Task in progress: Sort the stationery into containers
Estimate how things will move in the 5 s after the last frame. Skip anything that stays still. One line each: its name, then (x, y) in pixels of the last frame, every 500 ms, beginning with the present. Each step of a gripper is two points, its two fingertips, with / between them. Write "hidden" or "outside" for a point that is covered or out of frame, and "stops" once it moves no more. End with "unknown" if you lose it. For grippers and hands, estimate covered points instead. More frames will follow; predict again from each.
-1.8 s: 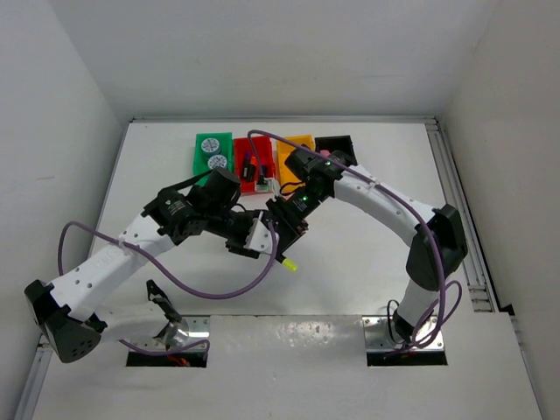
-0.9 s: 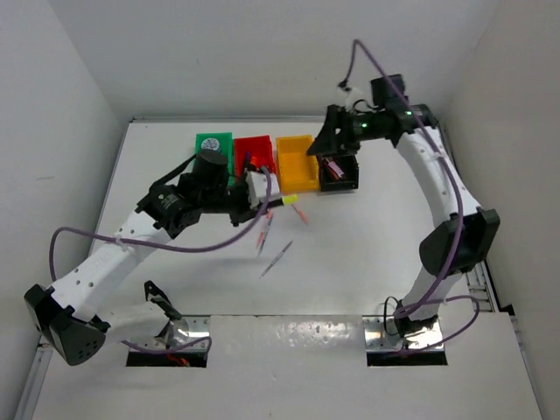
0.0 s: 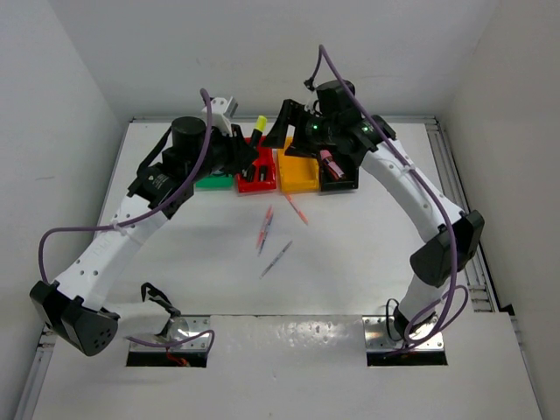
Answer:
yellow highlighter: (257, 132) (255, 130) (256, 133) (258, 137) (258, 138) hidden hidden hidden (257, 169) stops
robot's left gripper: (254, 151)/(258, 152) (252, 149)/(256, 150) (254, 152)/(258, 153) (257, 155)/(261, 156) (213, 144)/(244, 148) (179, 164)/(210, 165) (177, 180)/(207, 178) (172, 179)/(203, 178) (165, 162)/(198, 163) (149, 160)/(184, 162) (150, 166)/(184, 168)
robot's right gripper: (263, 144)/(285, 151) (258, 145)/(279, 152) (253, 140)/(272, 146) (252, 141)/(258, 143) (254, 144)/(260, 145) (254, 160)/(261, 159) (250, 157)/(256, 156) (244, 157)/(258, 154) (272, 147)/(277, 145) (309, 215)/(313, 212) (294, 207)/(303, 203)

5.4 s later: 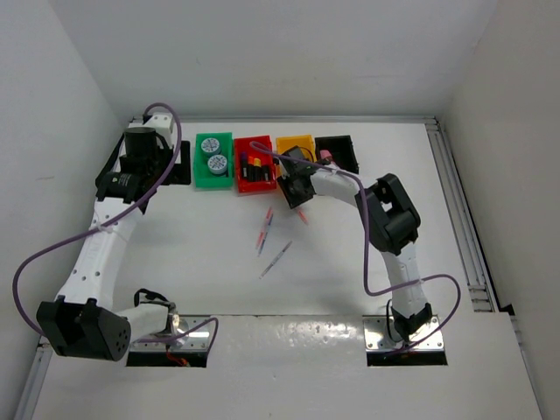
orange pen: (297, 209) (305, 219) (304, 181) (301, 158) (296, 153) hidden (297, 167) stops
robot's left gripper: (151, 168)/(185, 170) (154, 174)/(188, 179) (163, 174)/(195, 179) (161, 174)/(194, 180) (161, 175)/(193, 181) (159, 176)/(192, 182) (170, 184)/(198, 195) (175, 183)/(202, 195) (174, 184)/(201, 196) stops
robot's right gripper: (292, 205)/(298, 202) (305, 217)/(305, 217) (302, 164)/(303, 163) (295, 150)/(296, 149) (291, 159)/(299, 153) (282, 160)/(288, 156) (287, 272)/(286, 258) (281, 271)/(277, 257) (277, 268)/(271, 251) (265, 246)/(262, 238) (275, 255)/(271, 249)

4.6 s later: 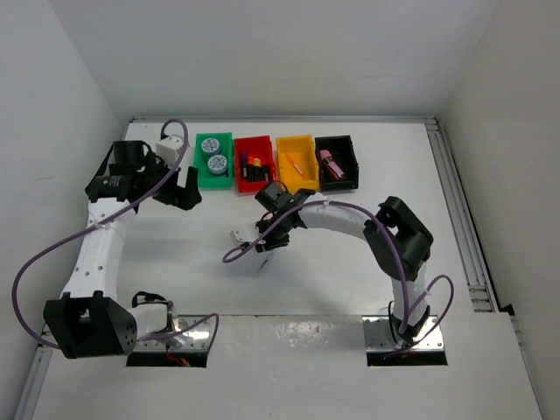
grey pen: (271, 254) (288, 266) (305, 279) (315, 287) hidden hidden hidden (291, 237) (290, 147) (291, 142) (296, 160)
robot's right gripper: (268, 249)/(265, 242) (276, 257)/(272, 251) (283, 260)/(276, 247) (339, 294)/(323, 274) (321, 286)/(316, 279) (310, 283)/(309, 282) (308, 284)/(306, 280) (303, 266)/(302, 265) (292, 134)/(293, 133) (291, 149)/(291, 149) (296, 157)/(301, 151)

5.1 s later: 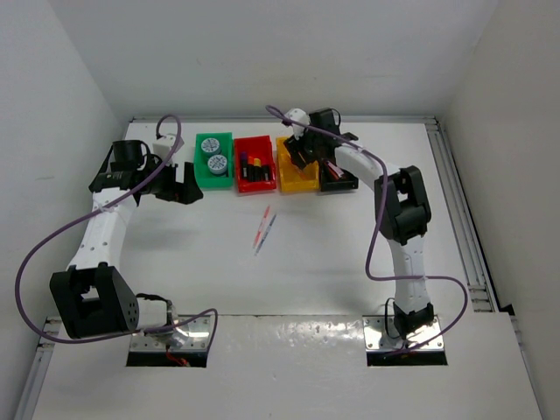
blue pen: (265, 234) (265, 234) (265, 234) (265, 234) (266, 234) (287, 234) (316, 211) (297, 147) (298, 157) (299, 167) (299, 167)
robot's left gripper: (179, 188)/(202, 194) (177, 191)/(200, 197) (172, 191)/(197, 198) (169, 193)/(194, 199) (166, 197)/(191, 203) (161, 199)/(186, 205) (169, 198)/(192, 205) (172, 195)/(194, 201) (168, 194)/(191, 200) stops
robot's right gripper: (293, 161)/(304, 150) (276, 177)/(283, 173) (270, 224)/(279, 223) (268, 228)/(279, 227) (267, 228)/(277, 227) (291, 234)/(292, 234) (313, 202)/(314, 202) (292, 140)/(293, 139) (288, 146)/(289, 145) (283, 154)/(288, 148) (255, 215)/(265, 211)

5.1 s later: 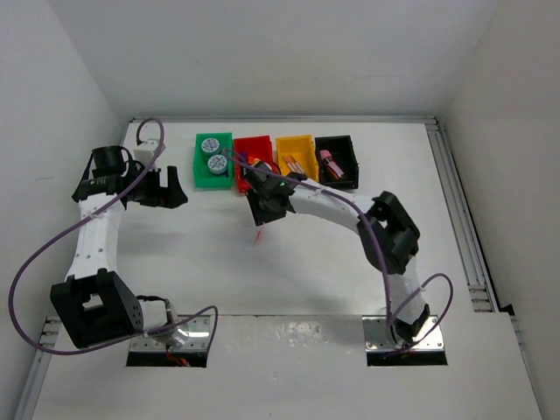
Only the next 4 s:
pink pen: (262, 227) (262, 227) (269, 233) (284, 189) (287, 153) (290, 147) (297, 153) (298, 164) (297, 166)
robot's left gripper: (163, 194)/(187, 198) (154, 196)/(180, 200) (151, 197)/(178, 201) (161, 196)/(185, 202) (161, 186)/(186, 192) (159, 187)/(184, 192) (157, 188)/(183, 192) (155, 186)/(181, 191) (141, 185)/(170, 188)
robot's right gripper: (259, 222)/(269, 218) (257, 226)/(268, 223) (265, 224)/(266, 223) (274, 217)/(274, 216) (290, 150)/(291, 149) (289, 150)/(290, 150) (299, 153)/(301, 151) (293, 165)/(305, 154) (305, 135)/(329, 123)

